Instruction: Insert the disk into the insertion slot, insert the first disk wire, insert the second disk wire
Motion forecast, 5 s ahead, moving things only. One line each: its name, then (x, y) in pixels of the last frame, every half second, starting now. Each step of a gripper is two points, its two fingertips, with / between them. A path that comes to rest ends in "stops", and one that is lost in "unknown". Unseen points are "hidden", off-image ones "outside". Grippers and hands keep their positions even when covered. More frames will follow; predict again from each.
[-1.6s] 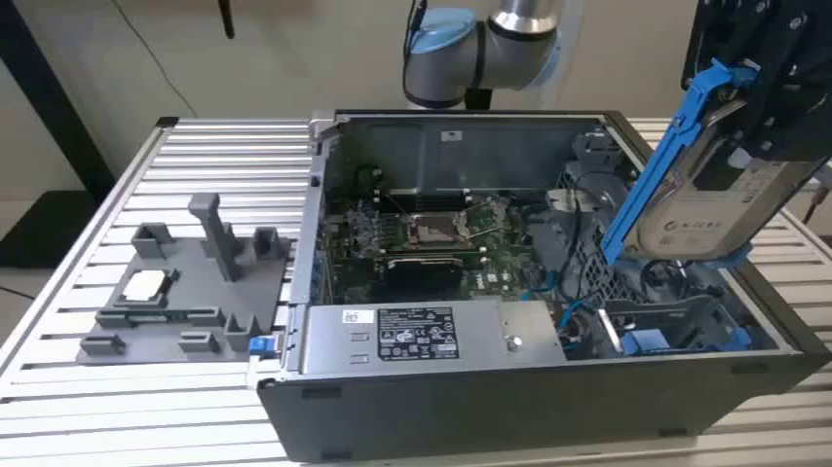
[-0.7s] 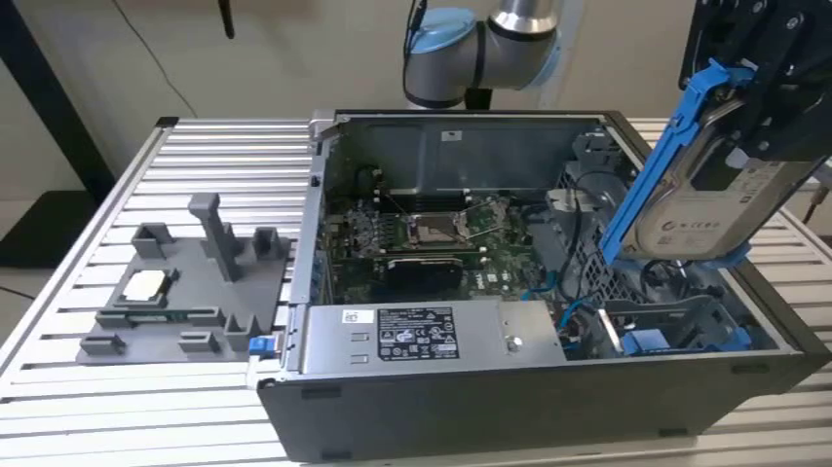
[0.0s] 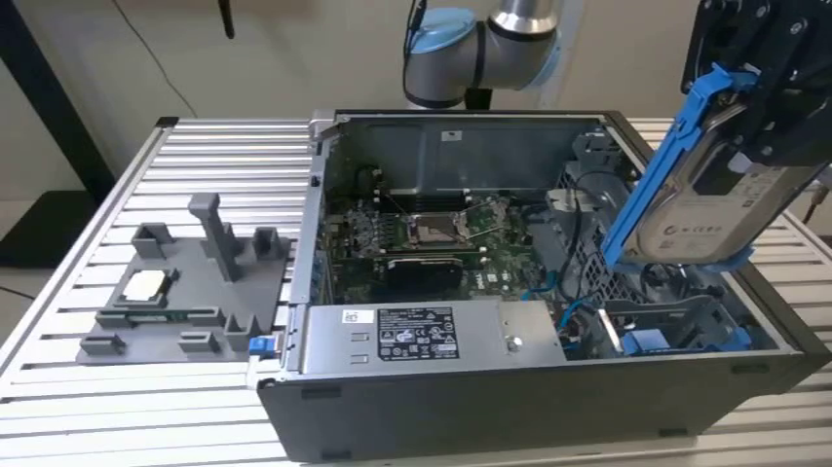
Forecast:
hard disk in blue caddy: (718, 183) (722, 192) (726, 198) (727, 199) (728, 200) (728, 201) stops
gripper: (688, 169)/(707, 190) (694, 178)/(713, 199) (697, 184)/(717, 206) (698, 184)/(718, 206) (698, 184)/(718, 206) (698, 184)/(717, 206) (697, 186)/(717, 207) stops

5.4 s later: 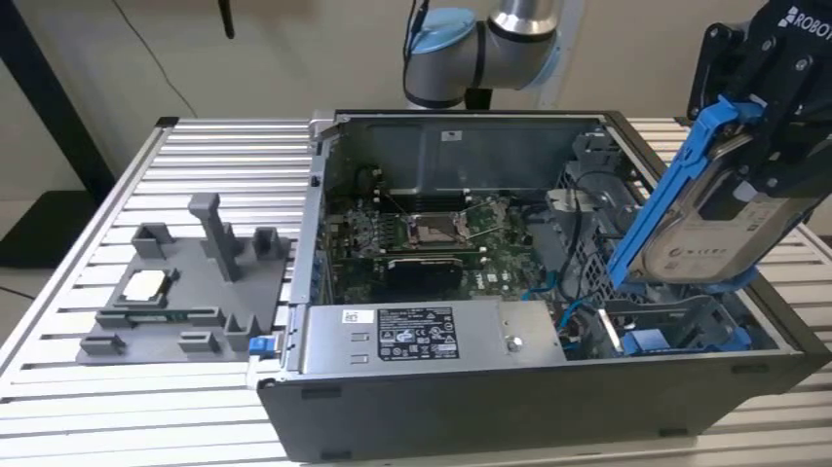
hard disk in blue caddy: (724, 208) (722, 216) (722, 224) (722, 232) (722, 241) (717, 248) (712, 254) (709, 260) (705, 266) (701, 273) (697, 280)
gripper: (694, 193)/(713, 215) (692, 199)/(710, 221) (694, 209)/(712, 231) (697, 217)/(716, 239) (694, 224)/(713, 246) (690, 231)/(708, 253) (685, 239)/(703, 261) (685, 243)/(702, 265) (681, 250)/(698, 271) (676, 257)/(693, 279) (671, 265)/(687, 286)

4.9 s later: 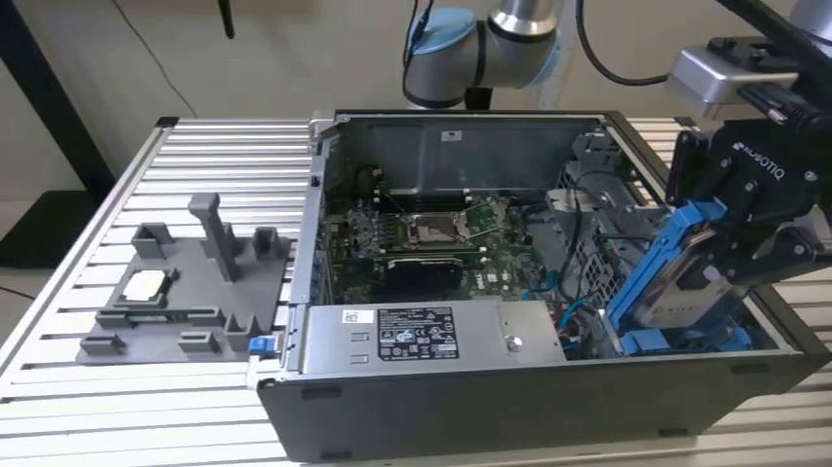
hard disk in blue caddy: (698, 278) (694, 287) (690, 297) stops

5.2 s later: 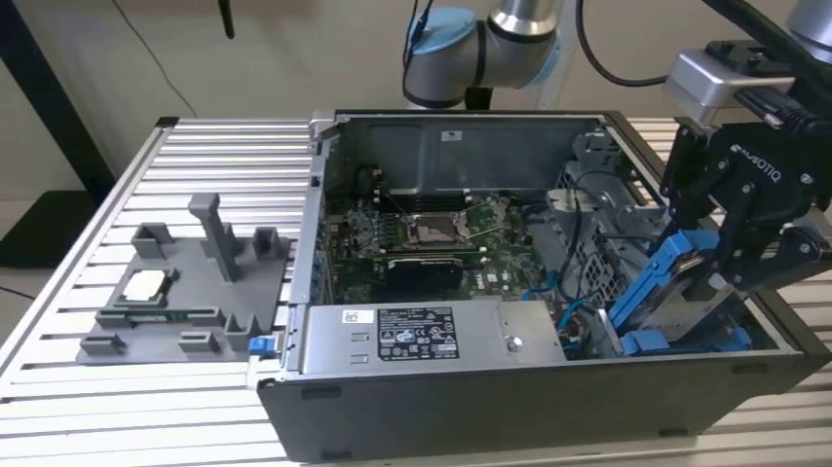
hard disk in blue caddy: (690, 297) (690, 297) (688, 295) (684, 291) (676, 294) (655, 330) (646, 345) stops
gripper: (665, 252)/(695, 293) (664, 251)/(694, 292) (662, 246)/(690, 287) (656, 239)/(682, 280) (652, 235)/(676, 276) (653, 229)/(681, 278) (656, 221)/(685, 269) (653, 225)/(681, 274) (661, 231)/(684, 272) (659, 231)/(677, 265) (657, 230)/(673, 262)

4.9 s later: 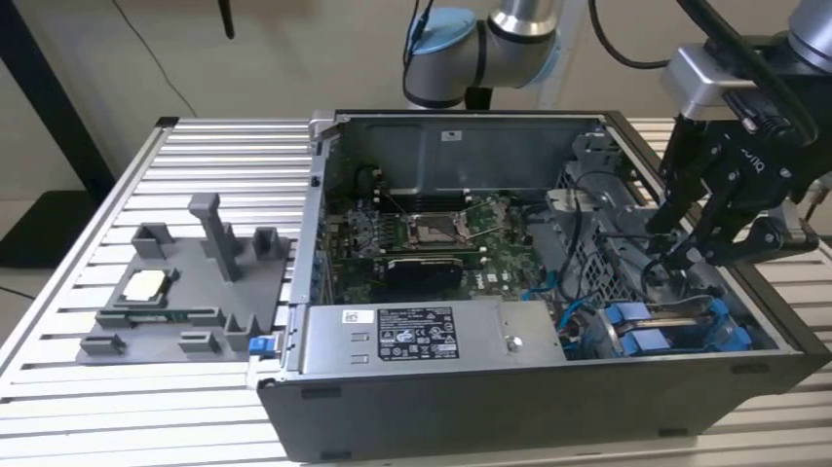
gripper: (657, 230)/(674, 263) (657, 231)/(669, 257) (659, 234)/(666, 251) (660, 238)/(664, 247) (659, 241)/(662, 250) (657, 245)/(661, 254) (666, 250)/(671, 258) stops

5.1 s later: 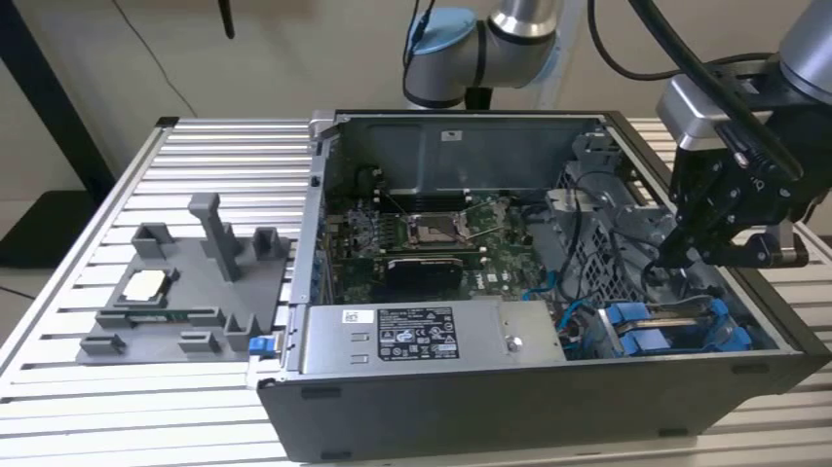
gripper: (671, 253)/(676, 261) (671, 253)/(676, 261) (675, 254)/(680, 263) (680, 264)/(685, 273) (686, 269)/(691, 278) (691, 272)/(696, 281) (698, 275)/(703, 284) (696, 278)/(701, 287) (694, 282)/(699, 290) (693, 286)/(698, 295) (693, 288)/(697, 297)

